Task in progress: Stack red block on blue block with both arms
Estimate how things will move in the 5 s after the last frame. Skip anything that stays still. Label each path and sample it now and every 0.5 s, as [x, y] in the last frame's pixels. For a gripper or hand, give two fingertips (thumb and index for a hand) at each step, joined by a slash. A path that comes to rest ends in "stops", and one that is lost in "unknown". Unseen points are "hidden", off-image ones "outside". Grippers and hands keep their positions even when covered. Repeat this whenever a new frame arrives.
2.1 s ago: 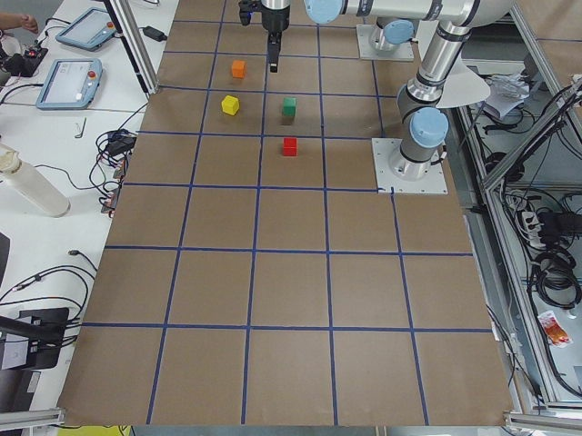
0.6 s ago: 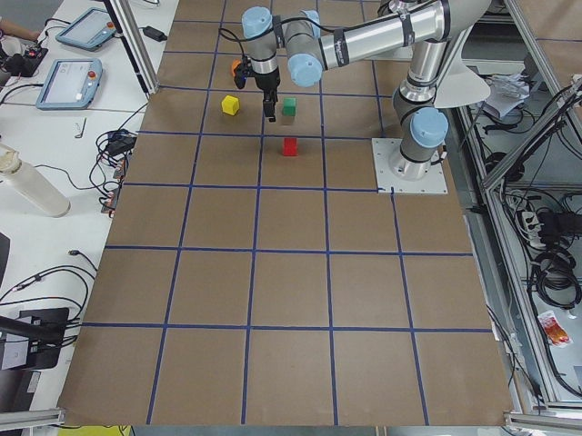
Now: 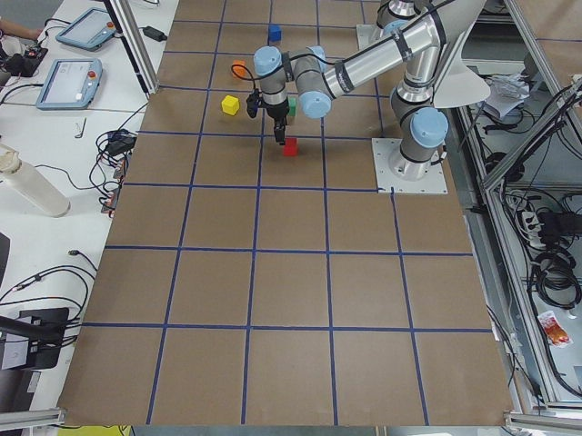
red block: [289, 146] [289, 146] [289, 145] [280, 123] [272, 101] [269, 85] stops
right gripper: [282, 144]/[279, 137] [286, 150]/[284, 141] [289, 153]/[289, 144] [280, 129]/[280, 121] [271, 105]/[272, 97] [269, 88]/[270, 81] [270, 85]/[271, 78] [265, 84]/[266, 77] [254, 72]/[255, 64] [261, 72]/[262, 65] [269, 73]/[269, 66]
human hand: [35, 37]/[41, 36] [35, 36]/[41, 34] [35, 34]/[42, 32] [36, 34]/[43, 30] [37, 33]/[43, 29] [29, 43]/[35, 41] [22, 52]/[27, 52] [24, 51]/[30, 51] [30, 48]/[36, 48] stops

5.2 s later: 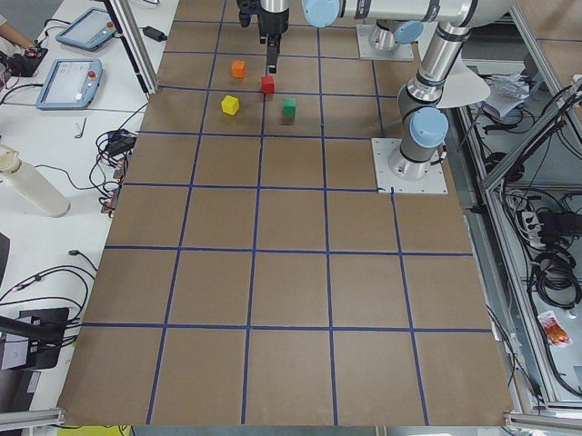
red block: [267, 84] [267, 84] [267, 84] [267, 84] [267, 83] [269, 62] [271, 45] hidden hidden hidden hidden
left gripper: [263, 44]/[263, 37] [265, 60]/[265, 53] [267, 76]/[266, 68] [269, 86]/[267, 78] [268, 86]/[267, 79] [269, 66]/[269, 59] [271, 45]/[271, 38] [272, 37]/[272, 30] [273, 29]/[273, 22] stops

